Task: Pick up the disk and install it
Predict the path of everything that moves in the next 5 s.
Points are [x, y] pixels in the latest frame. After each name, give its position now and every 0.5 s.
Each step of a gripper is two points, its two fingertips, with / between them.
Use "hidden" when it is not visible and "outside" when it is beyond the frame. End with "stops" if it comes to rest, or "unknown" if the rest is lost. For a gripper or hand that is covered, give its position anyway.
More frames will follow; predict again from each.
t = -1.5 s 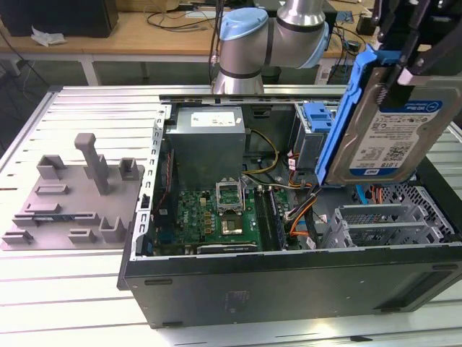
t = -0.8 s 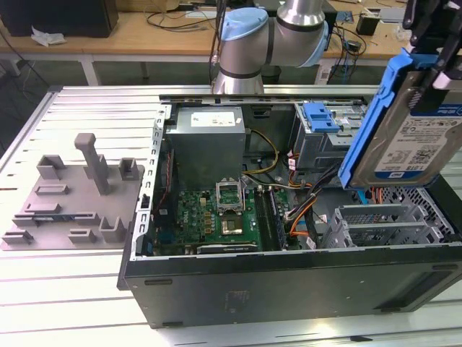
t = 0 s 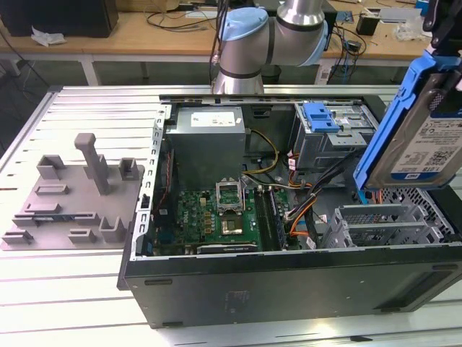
hard disk in blue caddy: [434, 126] [435, 126] [437, 127] [438, 127] [440, 127] [439, 128] [438, 129] [437, 131] [435, 134] [426, 142] [425, 144]
gripper: [422, 90]/[438, 108] [428, 90]/[444, 108] [429, 91]/[445, 108] [429, 91]/[445, 109] [428, 91]/[444, 109] [427, 92]/[443, 110] [426, 94]/[442, 111] [425, 95]/[441, 113] [423, 98]/[439, 115] [415, 110]/[429, 128] [414, 113]/[428, 130]

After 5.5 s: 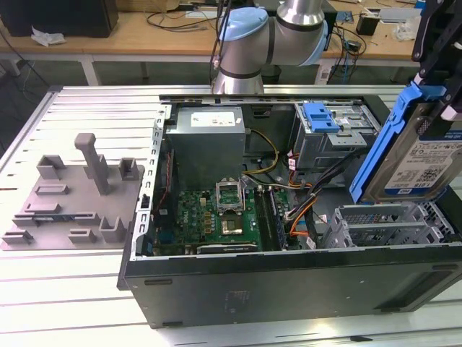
hard disk in blue caddy: [424, 146] [422, 148] [420, 150] [419, 152] [418, 153] [416, 155] [415, 157] [413, 159] [412, 160] stops
gripper: [412, 115]/[426, 133] [410, 117]/[423, 135] [408, 119]/[422, 137] [407, 122]/[420, 139] [406, 123]/[419, 141] [405, 125]/[418, 143] [404, 127]/[417, 145] [403, 129]/[415, 147] [401, 131]/[414, 149] stops

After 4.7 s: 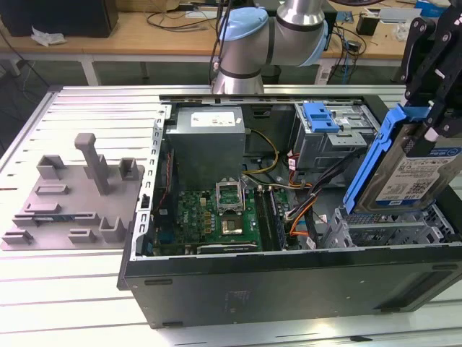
hard disk in blue caddy: [411, 162] [411, 163] [410, 165] [409, 166] [408, 167] [407, 169] [406, 170] [405, 171] [404, 173] [403, 175] [402, 176]
gripper: [400, 132]/[412, 150] [400, 134]/[412, 152] [399, 135]/[411, 153] [398, 137]/[410, 155] [397, 138]/[409, 156] [397, 140]/[408, 158] [397, 141]/[408, 159] [396, 143]/[407, 161] [395, 145]/[405, 163] [393, 148]/[404, 166] [391, 150]/[402, 168]

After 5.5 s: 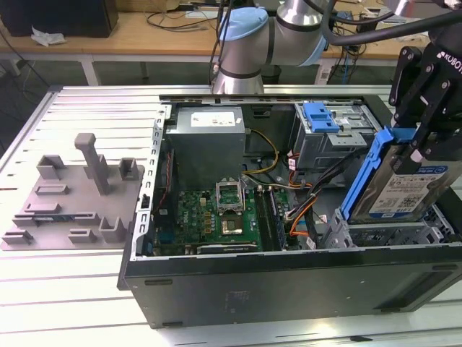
hard disk in blue caddy: [401, 178] [404, 174] [408, 170] [411, 166] [414, 162] [418, 160] [421, 159] [420, 159] stops
gripper: [390, 153]/[401, 171] [389, 154]/[400, 173] [391, 151]/[402, 170] [396, 142]/[407, 160] [402, 132]/[414, 150] [407, 130]/[419, 148] stops

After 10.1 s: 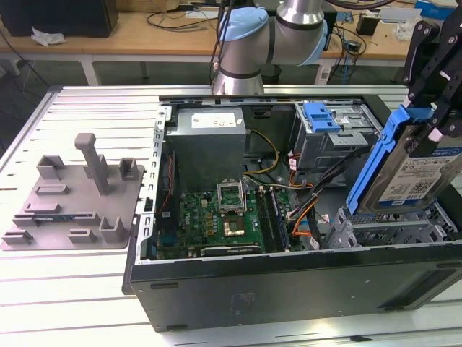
hard disk in blue caddy: [414, 162] [412, 164] [411, 165] [411, 165] [411, 165] [411, 165] [412, 166] [412, 167] stops
gripper: [402, 134]/[415, 151] [401, 136]/[413, 153] [400, 136]/[412, 153] [400, 136]/[412, 153] [400, 136]/[412, 153] [400, 136]/[412, 154] [399, 137]/[412, 155] [400, 139]/[413, 157] [400, 140]/[413, 158] stops

